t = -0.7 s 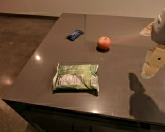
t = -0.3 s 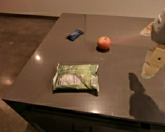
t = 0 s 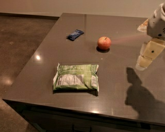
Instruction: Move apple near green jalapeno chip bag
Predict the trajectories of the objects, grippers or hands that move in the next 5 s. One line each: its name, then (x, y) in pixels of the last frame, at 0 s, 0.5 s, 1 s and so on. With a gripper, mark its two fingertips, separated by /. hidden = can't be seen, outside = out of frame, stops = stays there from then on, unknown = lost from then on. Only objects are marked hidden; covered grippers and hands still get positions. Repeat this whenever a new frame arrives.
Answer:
red apple: (104, 43) (104, 43) (104, 43) (104, 43) (104, 43) (104, 43) (104, 43) (104, 43) (104, 43) (102, 42) (98, 44)
robot gripper: (139, 69)/(138, 29) (129, 60)/(132, 25) (120, 52)/(127, 23) (113, 48)/(122, 23) (110, 48)/(118, 25) (107, 49)/(115, 27) (104, 51)/(111, 29) (102, 51)/(107, 34) (102, 49)/(105, 38) (101, 48)/(103, 37) (99, 51)/(97, 38)

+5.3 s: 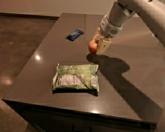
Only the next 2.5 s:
red apple: (96, 47) (92, 51) (89, 55) (87, 58) (84, 58) (83, 58)
robot gripper: (98, 54)/(93, 39) (96, 58)/(89, 43) (94, 62)/(84, 47) (93, 65)/(82, 50) (95, 68)/(77, 46) (97, 70)/(74, 42)

